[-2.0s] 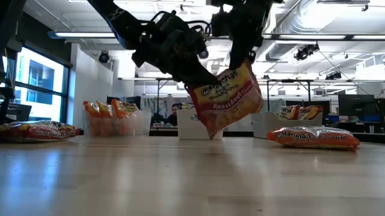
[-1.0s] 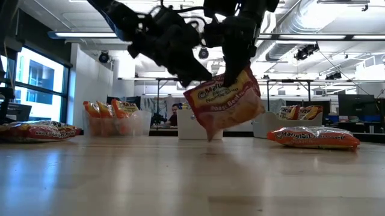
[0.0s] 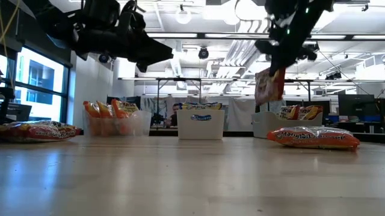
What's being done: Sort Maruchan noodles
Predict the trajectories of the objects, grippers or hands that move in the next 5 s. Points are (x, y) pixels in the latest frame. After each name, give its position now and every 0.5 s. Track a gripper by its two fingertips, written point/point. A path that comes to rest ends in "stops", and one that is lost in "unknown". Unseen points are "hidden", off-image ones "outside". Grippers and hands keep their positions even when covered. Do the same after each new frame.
dark red roast beef noodle packet: (269, 85) (278, 106) (278, 115) (278, 118) (276, 118) (274, 117) stops
robot's left gripper: (173, 55)/(172, 51) (173, 56)/(172, 52) (173, 58)/(172, 54) (173, 59)/(172, 55) (172, 60)/(172, 56) (170, 67)/(169, 64) (127, 85)/(127, 83) outside outside outside outside
robot's right gripper: (270, 75)/(270, 75) (278, 94)/(278, 94) (279, 108)/(279, 108) (280, 110)/(282, 110) (268, 92)/(276, 89) (248, 80)/(248, 80) (248, 72)/(248, 72) (248, 72)/(248, 72) (248, 76)/(248, 76) stops

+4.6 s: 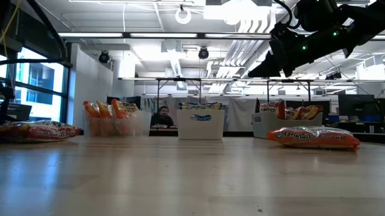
blue and yellow noodle packet: hidden hidden hidden hidden hidden (122, 54) (163, 43) (204, 31) (205, 29) (210, 23) (215, 17)
robot's left gripper: outside (8, 119)/(8, 119) outside outside outside (65, 66)/(64, 66) (164, 21)/(164, 19) (185, 18)/(185, 17) (184, 18)/(183, 15) (178, 14)/(172, 1) (167, 12)/(161, 1)
robot's right gripper: (248, 75)/(248, 75) (248, 76)/(248, 76) (248, 76)/(248, 76) (248, 76)/(248, 76) (248, 76)/(248, 76) (245, 69)/(245, 70) (247, 20)/(239, 32) (227, 11)/(218, 24) (210, 17)/(201, 29) (213, 6)/(208, 12) (218, 8)/(216, 13)

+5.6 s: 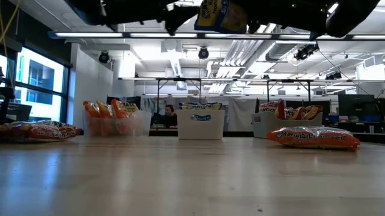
blue and yellow noodle packet: (221, 11) (221, 7) (223, 9) (213, 43) (203, 76) (195, 104) (198, 108) (200, 112) (200, 115) stops
robot's left gripper: (200, 8)/outside (218, 1)/outside (218, 1)/outside (196, 33)/(196, 33) (194, 82)/(194, 81) (192, 102)/(192, 102) (196, 98)/(197, 98) (199, 97)/(199, 97) (190, 99)/(190, 99) (191, 97)/(191, 97) (180, 73)/(180, 73)
robot's right gripper: outside/(225, 2) outside outside/(226, 4) (239, 41)/(243, 45) (246, 56)/(247, 57) (246, 57)/(246, 57) (246, 58)/(246, 58) (247, 59)/(247, 59) (248, 64)/(249, 64) (248, 64)/(248, 64) (255, 72)/(255, 72)

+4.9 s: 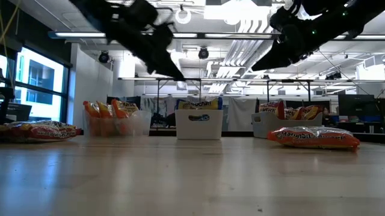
orange chicken noodle packet: (313, 138) (312, 138) (310, 137) (308, 137) (268, 118) (234, 107) (222, 101) (219, 96) (199, 87) (161, 75) (142, 79)
robot's left gripper: (184, 79)/(184, 79) (172, 66)/(172, 66) (175, 77)/(175, 77) (177, 77)/(177, 77) (185, 58)/(184, 56) (206, 59)/(203, 51) (232, 80)/(229, 75) (219, 95)/(215, 96) (209, 87)/(209, 87) (162, 67)/(163, 66) (144, 80)/(144, 80)
robot's right gripper: (252, 69)/(252, 69) (306, 99)/(306, 100) (324, 137)/(321, 131) (316, 145)/(315, 141) (275, 101)/(275, 101) (240, 85)/(240, 85) (231, 79)/(231, 79) (228, 77)/(228, 77) (242, 50)/(242, 55) (254, 51)/(255, 51) (251, 50)/(251, 50)

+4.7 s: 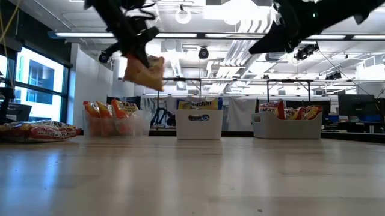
orange chicken noodle packet: (144, 71) (141, 84) (138, 97) (135, 107) (136, 109) (138, 105) (137, 107) (137, 110) (138, 107) stops
robot's left gripper: (149, 67)/(150, 66) (138, 84)/(139, 84) (140, 98)/(140, 98) (138, 102)/(139, 102) (140, 106)/(142, 106) (142, 89)/(151, 87) (142, 99)/(143, 99) (144, 95)/(144, 95) (141, 101)/(141, 101) (145, 87)/(150, 87) (145, 83)/(152, 82)

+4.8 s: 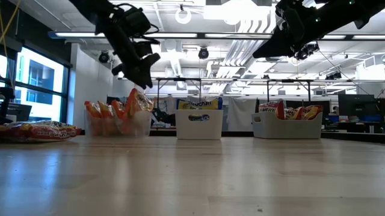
robot's left gripper: (146, 89)/(151, 88) (143, 95)/(151, 94) (138, 106)/(143, 107) (146, 93)/(146, 93) (144, 101)/(144, 101) (145, 102)/(145, 102) (141, 108)/(141, 108) (140, 105)/(141, 106) (135, 84)/(138, 84) (136, 106)/(136, 106) (136, 114)/(136, 114)

